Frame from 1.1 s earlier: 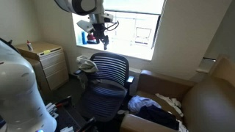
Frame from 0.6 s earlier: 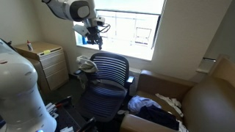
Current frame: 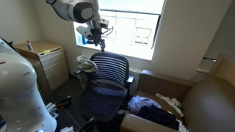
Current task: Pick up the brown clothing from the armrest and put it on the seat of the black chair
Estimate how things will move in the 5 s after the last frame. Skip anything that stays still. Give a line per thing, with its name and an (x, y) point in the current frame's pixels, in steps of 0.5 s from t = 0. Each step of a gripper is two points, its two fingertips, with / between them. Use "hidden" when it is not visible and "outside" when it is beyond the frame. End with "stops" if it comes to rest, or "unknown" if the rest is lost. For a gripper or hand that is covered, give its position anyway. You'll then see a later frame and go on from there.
gripper: (103, 51)/(97, 46) (101, 66)/(96, 59) (95, 63)/(91, 55) (90, 68)/(86, 62) (87, 72)/(82, 66) (87, 61)/(82, 54) (89, 61)/(84, 55) (92, 71)/(88, 65) (94, 73)/(90, 67) (95, 74)/(91, 68) (94, 70)/(92, 67)

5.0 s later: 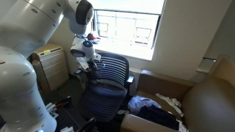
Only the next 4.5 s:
brown clothing: (86, 71) (86, 71) (88, 65) (96, 47) (104, 29) (104, 39) (100, 47) (92, 66) (99, 77) (100, 86)
gripper: (94, 70)/(92, 67) (93, 68)/(92, 68) (97, 50)/(97, 50) (98, 21)/(98, 20) outside outside (97, 10)/(96, 9) (93, 38)/(93, 37) (98, 48)/(98, 47) (98, 49)/(98, 46)

